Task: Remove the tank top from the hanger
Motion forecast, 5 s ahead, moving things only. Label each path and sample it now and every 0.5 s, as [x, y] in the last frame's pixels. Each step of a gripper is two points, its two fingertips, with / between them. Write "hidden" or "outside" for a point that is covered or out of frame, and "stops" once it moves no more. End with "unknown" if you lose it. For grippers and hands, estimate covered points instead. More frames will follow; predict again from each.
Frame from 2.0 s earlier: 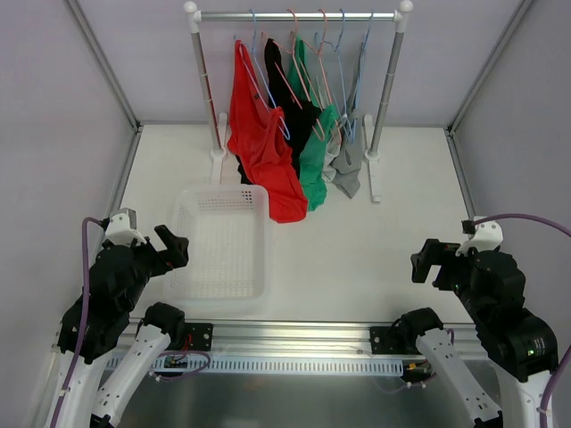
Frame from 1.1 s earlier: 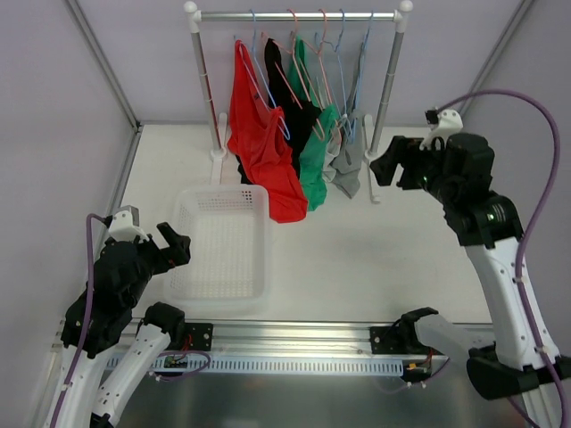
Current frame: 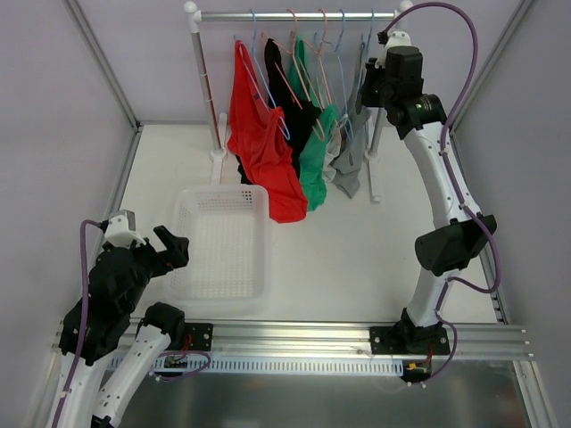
grey tank top: [352, 141] [353, 137] [367, 147] [386, 197] [402, 247] [406, 251] [404, 254] [401, 256] stops
blue wire hanger: [367, 78] [371, 75] [399, 99] [431, 167] [457, 234] [466, 245] [462, 255] [453, 259] stops
robot's left gripper: [153, 246]/[186, 238] [152, 247]/[185, 239] [153, 247]/[186, 239] [200, 206]/[228, 214] [359, 176]/[386, 213] [407, 188]/[430, 219] [424, 184]/[425, 186] [414, 182]/[414, 183] [408, 180]/[416, 188] [404, 181]/[412, 189] [397, 181]/[406, 190]
robot's right gripper: [362, 90]/[365, 90] [367, 87]/[367, 87] [394, 89]/[394, 89] [442, 184]/[442, 184] [475, 269]/[475, 269] [484, 281]/[484, 281] [463, 283]/[463, 283] [457, 283]/[457, 283] stops

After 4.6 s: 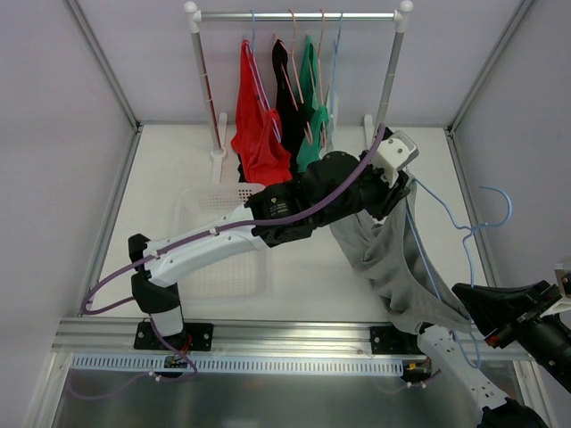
grey tank top: [400, 256] [399, 256] [398, 256] [392, 253] [376, 250] [361, 263] stops
blue wire hanger: [451, 259] [449, 259] [446, 259] [435, 259] [416, 243] [418, 156] [464, 117] [424, 137] [378, 114] [367, 78] [364, 78]
robot's left gripper: [402, 181]/[409, 190] [396, 181]/[407, 192] [401, 183]/[405, 187] [381, 163]/[382, 164] [344, 151]/[345, 151] [357, 219]/[358, 219] [351, 270]/[352, 270] [306, 237]/[339, 251] [250, 245]/[280, 262] [233, 259]/[263, 277] [233, 257]/[262, 275]
robot's right gripper: [458, 283]/[458, 283] [457, 284]/[457, 284] [455, 286]/[455, 286] [444, 292]/[444, 292] [435, 302]/[435, 302] [403, 196]/[403, 196] [444, 168]/[444, 168] [406, 181]/[406, 181] [376, 123]/[376, 123] [364, 85]/[364, 85] [353, 93]/[366, 96]

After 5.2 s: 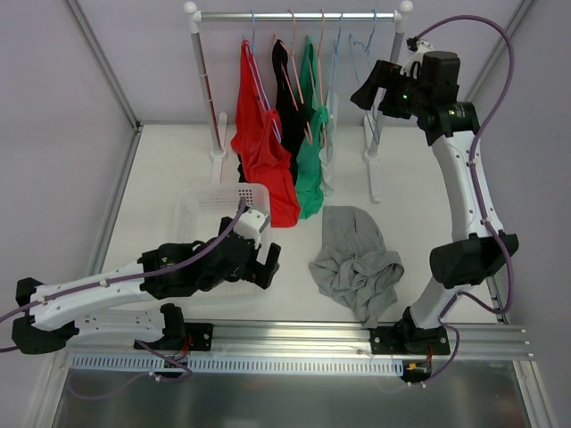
grey tank top: [359, 265] [360, 267] [362, 269] [358, 268] [311, 201] [229, 204] [224, 241] [226, 247] stops
robot's left gripper: [248, 246]/[279, 265] [337, 243]/[364, 266] [352, 263]/[374, 285] [357, 263]/[359, 265] [312, 188]/[315, 189] [222, 193]/[225, 193] [204, 215]/[233, 212] [182, 195]/[218, 187] [155, 223]/[192, 215] [164, 245]/[198, 238] [168, 240]/[202, 234]
robot's right gripper: [354, 98]/[381, 104] [413, 200]/[449, 206] [423, 253]/[462, 256] [419, 261]/[457, 261] [419, 262]/[457, 262] [416, 260]/[453, 259] [411, 259]/[446, 256] [390, 220]/[418, 213] [347, 128]/[368, 126] [335, 106]/[352, 105] [329, 100]/[346, 99]

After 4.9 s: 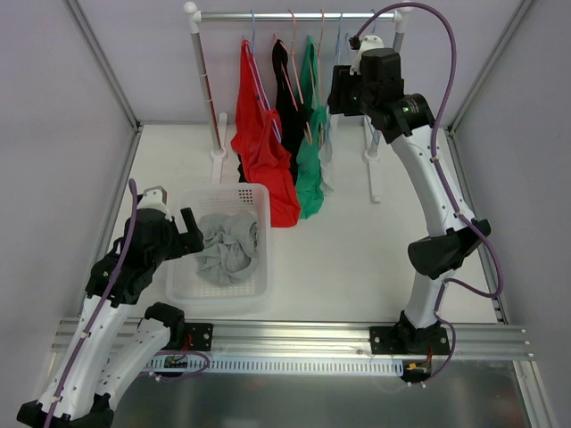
white tank top: [327, 138] [329, 137] [330, 136] [334, 127] [346, 148] [361, 198] [374, 256] [378, 266] [379, 270] [378, 272] [375, 268]
blue wire hanger: [334, 78] [336, 79] [338, 80] [350, 70] [373, 105] [398, 165] [417, 225] [427, 246] [431, 251] [430, 253] [421, 258]
robot's left gripper: [167, 240]/[201, 233] [171, 240]/[205, 235] [173, 240]/[207, 236] [175, 241]/[208, 237] [174, 241]/[207, 237] [181, 240]/[213, 238] [257, 214]/[282, 231] [352, 184]/[376, 207] [363, 183]/[384, 203] [376, 189]/[378, 191] [356, 176]/[357, 176]
robot's right gripper: [330, 101]/[347, 100] [334, 97]/[344, 97] [339, 99]/[339, 99] [349, 85]/[349, 85] [369, 103]/[369, 103] [413, 192]/[413, 192] [429, 260]/[429, 260] [443, 279]/[443, 279] [443, 284]/[443, 284] [444, 288]/[444, 288] [435, 291]/[435, 291]

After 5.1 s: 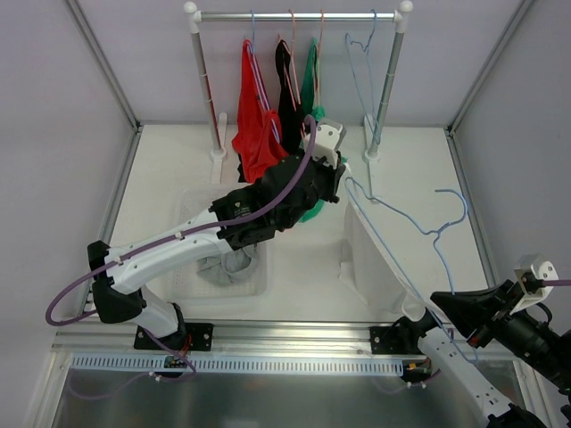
white tank top: [373, 266] [369, 272] [368, 279] [362, 276] stops
blue wire hanger: [417, 260] [433, 254] [443, 162] [472, 113] [483, 155] [408, 180] [372, 127] [350, 79] [351, 76] [365, 77] [367, 77]
robot's left gripper: [344, 165]/[345, 165] [345, 173]/[346, 173] [366, 231]/[367, 231] [358, 268]/[358, 268] [331, 255]/[352, 267] [280, 229]/[313, 244] [239, 236]/[273, 250] [230, 248]/[263, 261] [225, 258]/[257, 269] [228, 260]/[259, 272] [235, 258]/[267, 270]
robot's right gripper: [434, 293]/[434, 293] [448, 297]/[448, 297] [426, 207]/[426, 207] [448, 172]/[448, 172] [466, 206]/[466, 206] [405, 207]/[405, 207] [373, 146]/[373, 146] [349, 96]/[349, 96] [349, 97]/[349, 97] [360, 97]/[362, 97] [356, 107]/[380, 110]

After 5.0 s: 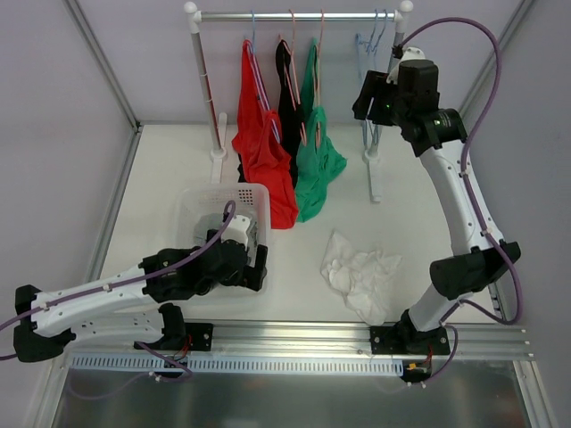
white tank top: [361, 276] [361, 276] [361, 276] [361, 271] [339, 241] [260, 212] [228, 214] [221, 219] stops
robot's left gripper: [234, 259]/[266, 270] [280, 248]/[312, 264] [347, 267]/[374, 287] [360, 283]/[360, 283] [335, 229]/[336, 229] [238, 190]/[239, 190] [213, 193]/[214, 192] [190, 199]/[225, 190] [174, 216]/[209, 216] [169, 241]/[203, 239] [172, 238]/[206, 237]
robot's right gripper: [355, 106]/[378, 109] [377, 140]/[414, 141] [408, 244]/[439, 233] [409, 291]/[435, 270] [409, 298]/[434, 276] [409, 297]/[434, 276] [400, 287]/[424, 268] [371, 239]/[392, 226] [333, 134]/[362, 132] [317, 101]/[333, 99] [318, 91]/[324, 90]

